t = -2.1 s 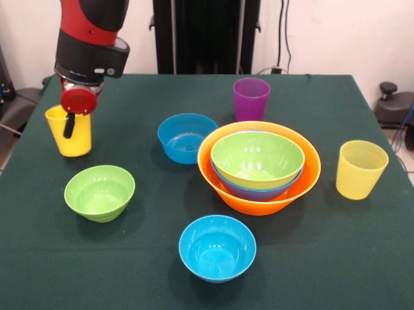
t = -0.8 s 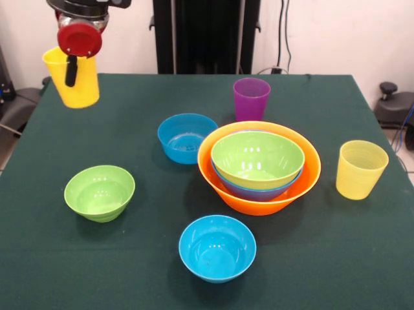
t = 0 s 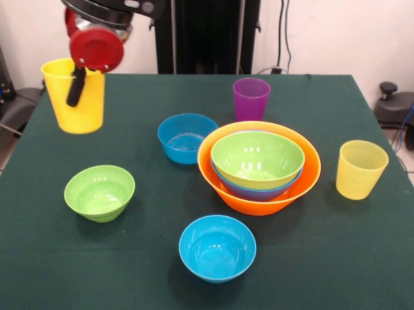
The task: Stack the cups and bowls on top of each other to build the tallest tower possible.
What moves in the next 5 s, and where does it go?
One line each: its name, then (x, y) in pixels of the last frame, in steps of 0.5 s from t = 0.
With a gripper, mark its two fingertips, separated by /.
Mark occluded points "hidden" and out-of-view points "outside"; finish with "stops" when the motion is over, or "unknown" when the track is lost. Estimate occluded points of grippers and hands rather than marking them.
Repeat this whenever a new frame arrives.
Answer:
bright yellow cup: (76, 95) (104, 105) (131, 88) (158, 74) (175, 81) (186, 113) (186, 126) (192, 120) (206, 107) (227, 96) (226, 122)
gripper: (73, 103)/(73, 103) (103, 121)/(103, 121) (122, 104)/(122, 104) (151, 81)/(151, 81) (166, 92)/(166, 92) (174, 124)/(174, 124) (171, 138)/(171, 138) (173, 141)/(173, 141) (201, 115)/(201, 115) (215, 105)/(215, 105) (213, 140)/(213, 140)

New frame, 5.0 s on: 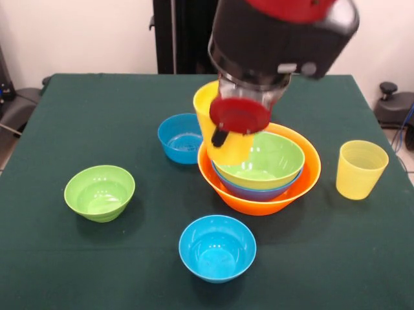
bright yellow cup: (226, 122) (220, 154) (220, 152) (226, 136) (239, 127) (262, 131) (287, 148) (282, 137) (269, 115) (254, 111) (238, 127)
gripper: (213, 140)/(213, 140) (206, 169)/(206, 169) (206, 168)/(206, 168) (211, 149)/(211, 149) (223, 137)/(223, 137) (249, 144)/(249, 144) (279, 163)/(279, 163) (266, 149)/(266, 149) (249, 124)/(249, 124) (234, 122)/(234, 122) (219, 138)/(219, 138)

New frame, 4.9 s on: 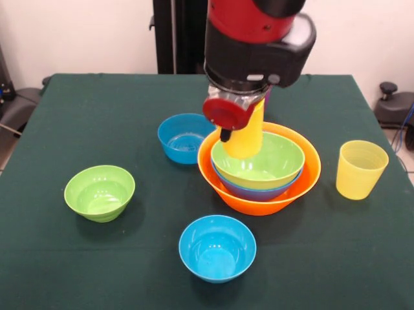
bright yellow cup: (241, 124) (228, 139) (220, 145) (214, 150) (222, 145) (236, 117) (243, 116) (230, 147) (234, 138) (246, 132) (239, 147)
gripper: (223, 135)/(223, 135) (212, 148)/(212, 148) (206, 162)/(206, 162) (206, 166)/(206, 166) (209, 159)/(209, 159) (221, 123)/(221, 123) (227, 129)/(227, 129) (216, 156)/(216, 156) (221, 148)/(221, 148) (234, 142)/(234, 142) (232, 153)/(232, 153)

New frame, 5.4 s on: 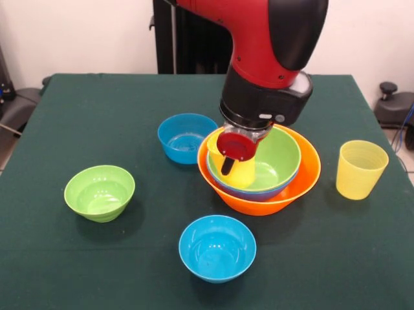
bright yellow cup: (233, 159) (234, 163) (235, 167) (243, 168) stops
gripper: (223, 171)/(223, 171) (224, 174)/(224, 174) (221, 183)/(227, 166) (221, 183)/(227, 166) (225, 176)/(231, 159) (238, 128)/(246, 109) (230, 88)/(238, 71) (126, 107)/(138, 93) (105, 115)/(115, 99) (113, 124)/(122, 108) (88, 133)/(97, 117)

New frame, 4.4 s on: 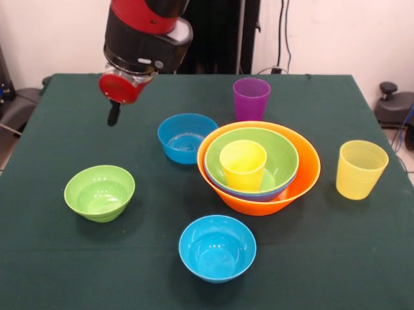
gripper: (111, 121)/(120, 105) (100, 132)/(109, 116) (75, 132)/(84, 115) (68, 137)/(77, 120) (63, 152)/(72, 134) (72, 164)/(80, 146) (98, 186)/(108, 168) (106, 201)/(117, 183) (110, 205)/(121, 188) (115, 211)/(123, 194) (115, 213)/(122, 196)

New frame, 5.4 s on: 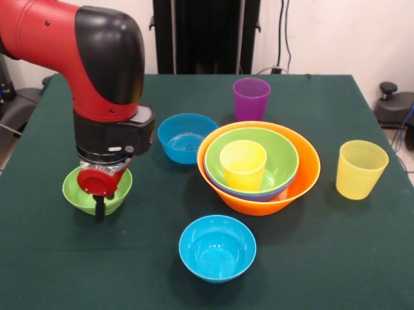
small green bowl: (98, 188) (98, 179) (97, 180) (102, 173) (119, 147) (130, 123) (138, 113) (152, 123) (177, 142) (195, 153) (197, 154)
gripper: (100, 218)/(107, 201) (97, 212)/(101, 204) (92, 208)/(93, 205) (98, 193)/(98, 193) (115, 162)/(115, 162) (126, 137)/(126, 137) (135, 129)/(135, 129) (143, 144)/(143, 144) (173, 168)/(173, 168) (191, 178)/(191, 178) (203, 165)/(203, 165)

